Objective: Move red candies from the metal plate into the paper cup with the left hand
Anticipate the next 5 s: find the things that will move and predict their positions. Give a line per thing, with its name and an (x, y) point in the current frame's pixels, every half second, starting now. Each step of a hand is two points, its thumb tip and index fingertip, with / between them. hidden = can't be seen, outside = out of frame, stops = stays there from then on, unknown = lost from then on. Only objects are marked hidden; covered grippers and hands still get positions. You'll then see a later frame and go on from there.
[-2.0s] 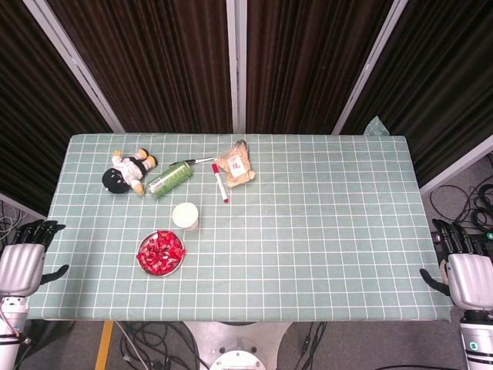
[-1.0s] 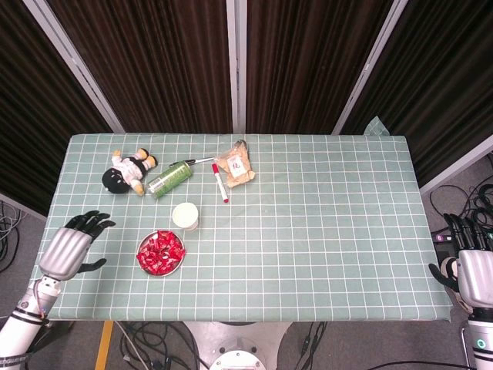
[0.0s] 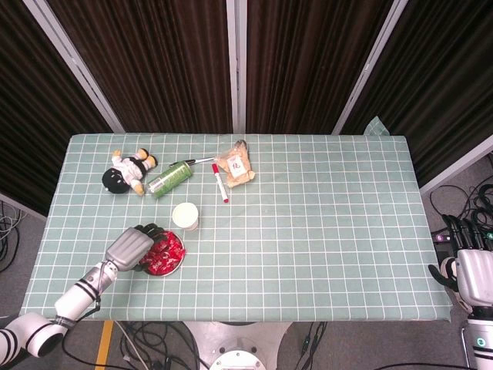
red wrapped candy: (154, 248) (154, 249) (155, 252) (155, 252) (156, 242) (169, 217) (183, 210) (192, 224) stops
red wrapped candy: (148, 263) (148, 263) hidden (143, 270) (143, 272) stops
left robot hand: (149, 266)/(167, 238) (151, 266)/(167, 244) (153, 263)/(165, 250) (154, 259)/(162, 250) (158, 247)/(163, 241) (173, 222)/(177, 216) (186, 215)/(190, 210) (184, 219)/(200, 197) (143, 252)/(158, 223) (143, 280)/(164, 250) (140, 283)/(162, 254)
right robot hand: (429, 266)/(444, 215) (430, 267)/(444, 217) (431, 268)/(445, 218) (431, 268)/(446, 219) (433, 269)/(449, 219) (438, 267)/(454, 217) (451, 274)/(462, 217) (450, 274)/(462, 217) (439, 264)/(456, 214) (438, 266)/(455, 216) (436, 267)/(453, 217)

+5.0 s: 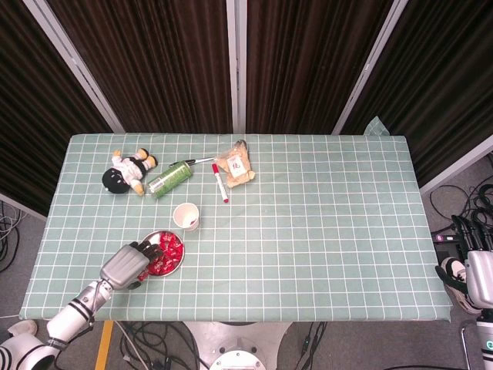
red wrapped candy: (158, 266) (158, 266) (159, 264) (159, 262) (159, 260) (158, 254) (155, 241) (167, 219) (181, 214) (186, 216) (190, 218)
left robot hand: (140, 283)/(162, 254) (142, 277)/(163, 248) (149, 273)/(168, 249) (156, 270)/(167, 251) (158, 267)/(164, 255) (157, 261)/(162, 250) (151, 251)/(162, 238) (171, 225)/(174, 218) (184, 220)/(188, 213) (185, 222)/(192, 213) (183, 223)/(194, 210)
right robot hand: (436, 267)/(453, 217) (437, 268)/(453, 218) (439, 269)/(455, 219) (440, 270)/(457, 220) (440, 270)/(457, 220) (443, 271)/(459, 220) (450, 274)/(462, 220) (454, 276)/(465, 220) stops

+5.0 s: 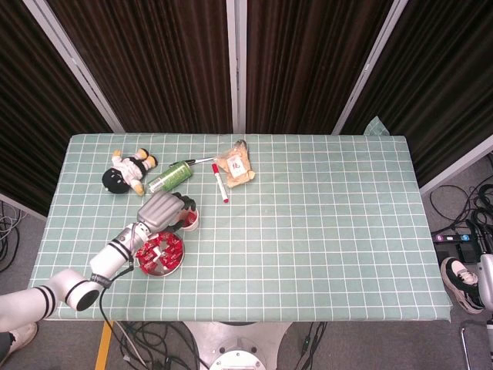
red wrapped candy: (142, 251) (142, 251) (142, 251) (142, 251) (143, 251) (144, 251) (145, 252) (146, 253) (146, 250) (154, 229) (173, 216)
left robot hand: (183, 223)/(194, 210) (143, 224)/(152, 206) (132, 251)/(141, 235) (134, 253)/(143, 235) (138, 252)/(147, 234) (141, 258)/(155, 236) (142, 261)/(153, 243) (144, 260)/(151, 248) (144, 255)/(150, 246) (153, 235)/(158, 226) (172, 220)/(176, 213)
right robot hand: (457, 277)/(468, 221) (458, 277)/(468, 221) (459, 279)/(470, 223) (459, 280)/(469, 223) (459, 280)/(469, 223) (460, 281)/(470, 224) (458, 280)/(468, 223) (459, 280)/(469, 223) (460, 280)/(470, 224) (462, 280)/(472, 224) (466, 281)/(477, 224)

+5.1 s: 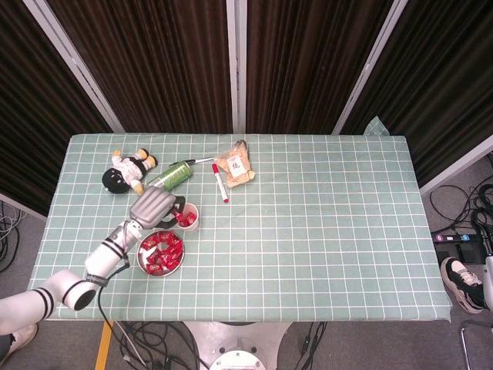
red wrapped candy: (148, 245) (148, 245) (148, 245) (148, 245) (149, 245) (151, 246) (152, 242) (153, 221) (174, 211) (184, 213) (191, 214)
left robot hand: (176, 220)/(180, 212) (178, 221)/(190, 204) (139, 238)/(146, 221) (143, 250)/(149, 236) (147, 252)/(153, 238) (149, 251)/(153, 240) (150, 245)/(152, 237) (153, 225)/(154, 217) (173, 214)/(175, 207) (177, 216)/(183, 203) (171, 228)/(180, 210)
right robot hand: (467, 281)/(478, 224) (468, 281)/(480, 224) (460, 277)/(471, 220) (456, 275)/(466, 219) (457, 275)/(467, 219) (457, 275)/(467, 219) (458, 275)/(468, 219) (456, 275)/(466, 219) (449, 273)/(461, 220) (436, 270)/(449, 219) (428, 269)/(438, 217)

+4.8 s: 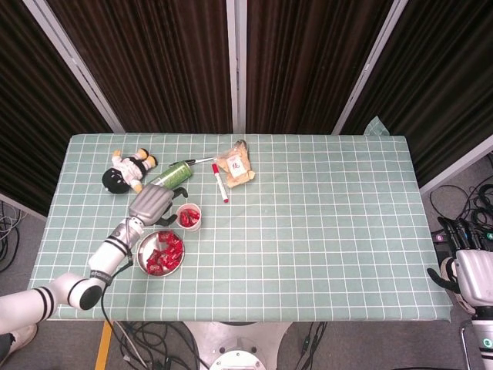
red wrapped candy: (174, 251) (174, 251) (174, 251) (174, 251) (173, 250) (171, 247) (157, 231) (174, 219) (185, 218) stops
left robot hand: (176, 216)/(186, 197) (163, 247)/(170, 231) (163, 257)/(170, 243) (167, 256)/(174, 243) (168, 255)/(173, 245) (169, 252)/(170, 243) (156, 237)/(157, 229) (173, 224)/(174, 216) (181, 222)/(189, 209) (158, 236)/(165, 224) (155, 251)/(161, 239)
right robot hand: (428, 269)/(439, 218) (427, 268)/(437, 216) (429, 268)/(441, 217) (432, 269)/(445, 217) stops

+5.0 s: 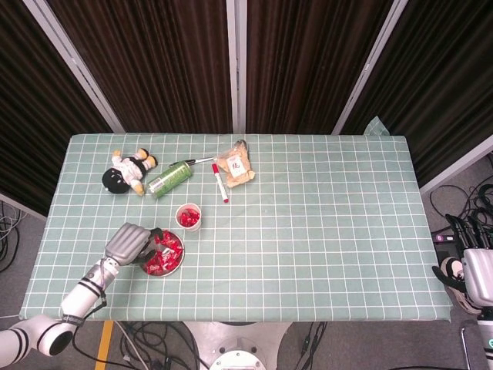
red wrapped candy: (173, 244) (173, 244) (172, 244) (167, 242) (156, 235) (176, 214) (189, 217) stops
left robot hand: (155, 251)/(161, 239) (163, 247)/(170, 235) (167, 248)/(171, 236) (164, 247)/(167, 236) (153, 238)/(156, 230) (174, 217)/(176, 210) (180, 218)/(191, 199) (149, 236)/(156, 219) (161, 263)/(167, 249) (170, 268)/(179, 254) (168, 268)/(176, 256)

